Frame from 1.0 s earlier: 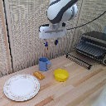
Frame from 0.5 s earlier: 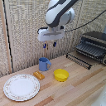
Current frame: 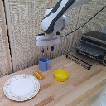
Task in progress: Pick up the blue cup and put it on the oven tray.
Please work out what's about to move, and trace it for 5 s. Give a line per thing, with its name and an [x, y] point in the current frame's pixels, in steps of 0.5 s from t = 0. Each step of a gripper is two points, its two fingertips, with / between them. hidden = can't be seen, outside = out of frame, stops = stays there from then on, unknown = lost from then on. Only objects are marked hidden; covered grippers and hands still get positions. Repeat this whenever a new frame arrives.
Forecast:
blue cup: [44, 64] [44, 64] [43, 64] [43, 64] [42, 63] [44, 56] [48, 46] [54, 38] [61, 32] [70, 32] [79, 32]
gripper: [52, 50]/[44, 52] [52, 56]/[44, 58] [52, 61]/[44, 63] [49, 63]/[44, 64] [46, 64]/[45, 64] [47, 55]/[47, 55] [53, 47]/[53, 47] [59, 39]/[58, 39] [66, 32]/[65, 32] [75, 30]/[74, 30] [85, 31]/[84, 31]

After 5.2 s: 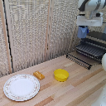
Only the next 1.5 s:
blue cup: [82, 32] [85, 37] [87, 42] [88, 45]
gripper: [88, 33]/[88, 33] [95, 39]/[95, 39] [96, 45]/[95, 45] [95, 45]/[95, 45]

